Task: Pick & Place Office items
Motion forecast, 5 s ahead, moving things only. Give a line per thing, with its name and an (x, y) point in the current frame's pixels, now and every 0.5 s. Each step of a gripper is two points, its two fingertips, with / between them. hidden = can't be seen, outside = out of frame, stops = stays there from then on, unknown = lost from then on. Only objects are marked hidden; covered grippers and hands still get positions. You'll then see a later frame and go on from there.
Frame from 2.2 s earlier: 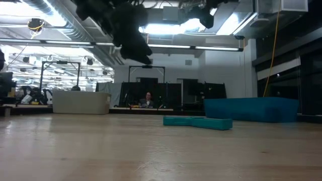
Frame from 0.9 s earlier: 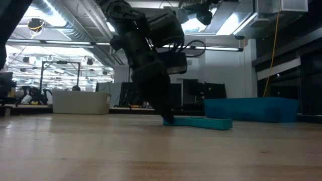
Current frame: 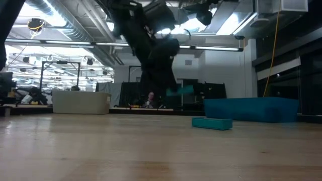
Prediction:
teal rectangular box: (180, 90) (131, 71) (117, 61) (95, 77) (90, 79) (91, 76) hidden hidden hidden hidden hidden
robot's left gripper: (173, 95)/(177, 92) (125, 71)/(128, 72) (112, 65)/(117, 63) (83, 85)/(89, 83) (85, 83)/(91, 81) (86, 80)/(93, 77) (88, 80)/(100, 73) (129, 64)/(133, 54) (177, 80)/(175, 74) (208, 101)/(199, 97) (207, 114)/(197, 113)
robot's right gripper: outside/(184, 9) outside/(183, 9) outside/(182, 8) outside/(182, 9) outside/(182, 10) outside/(182, 10) outside/(182, 10) outside/(178, 3) outside/(177, 1) stops

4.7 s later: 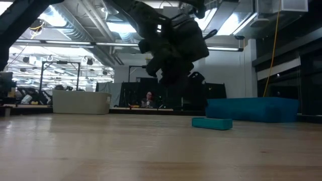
teal rectangular box: (212, 123) (212, 123) (213, 123) (208, 121) (190, 95) (155, 71) (108, 76) (90, 82) hidden hidden hidden
robot's left gripper: (207, 106)/(198, 103) (208, 114)/(197, 114) (212, 128)/(203, 128) (203, 130)/(201, 129) (188, 108)/(190, 104) (150, 78)/(154, 75) (99, 80)/(104, 78) (86, 84)/(92, 83) (87, 84)/(96, 82) (119, 52)/(124, 44) outside
robot's right gripper: outside outside outside outside outside outside outside outside/(177, 1) outside/(177, 1) outside outside

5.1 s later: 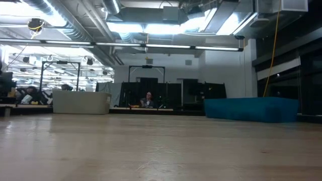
robot's left gripper: outside outside outside (83, 1)/outside (87, 19)/(79, 4) (90, 40)/(85, 26) (87, 35)/(81, 21) stops
robot's right gripper: outside outside outside outside/(247, 5) (258, 34)/(245, 51) (261, 47)/(248, 62) (265, 31)/(250, 46) (267, 23)/(251, 39) (276, 17)/(256, 35) (281, 14)/(259, 33) (281, 15)/(259, 33)

